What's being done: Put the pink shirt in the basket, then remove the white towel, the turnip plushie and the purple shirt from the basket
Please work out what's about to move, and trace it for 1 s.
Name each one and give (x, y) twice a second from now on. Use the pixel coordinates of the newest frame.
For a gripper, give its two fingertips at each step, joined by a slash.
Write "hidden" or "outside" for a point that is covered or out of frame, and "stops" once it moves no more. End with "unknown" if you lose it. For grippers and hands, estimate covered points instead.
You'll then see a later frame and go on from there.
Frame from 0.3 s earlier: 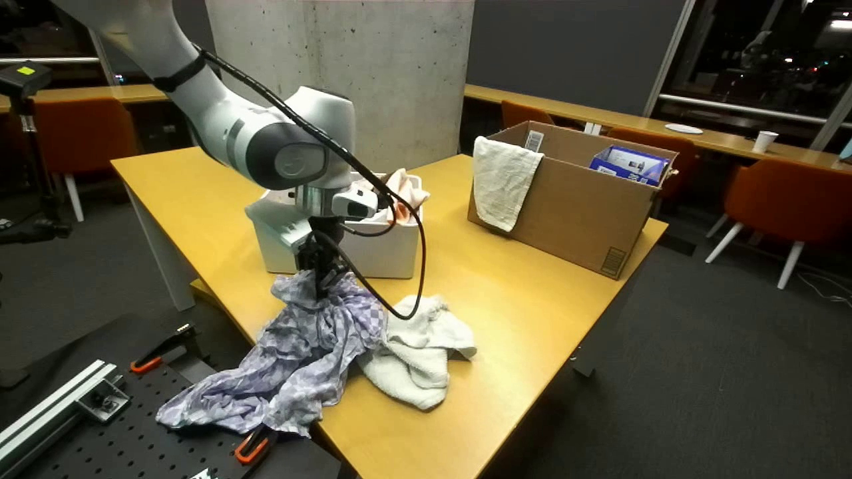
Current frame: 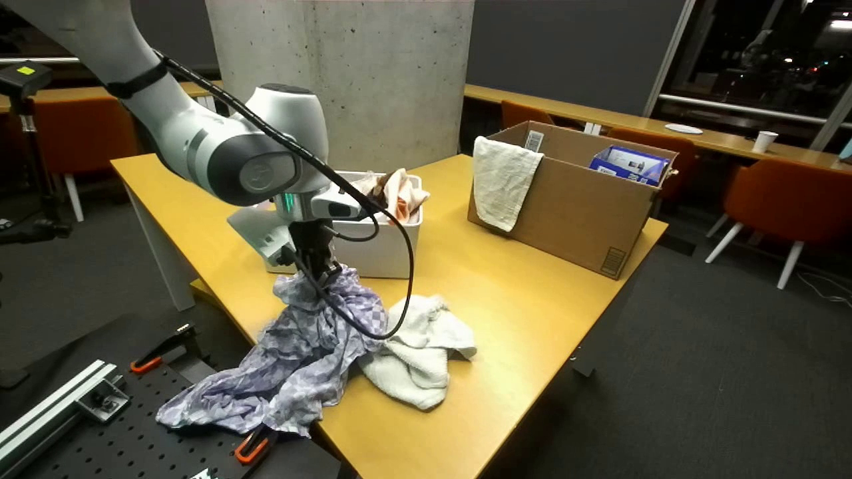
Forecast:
gripper: (322, 295)/(318, 292) (329, 296)/(314, 282) (329, 288)/(304, 262)

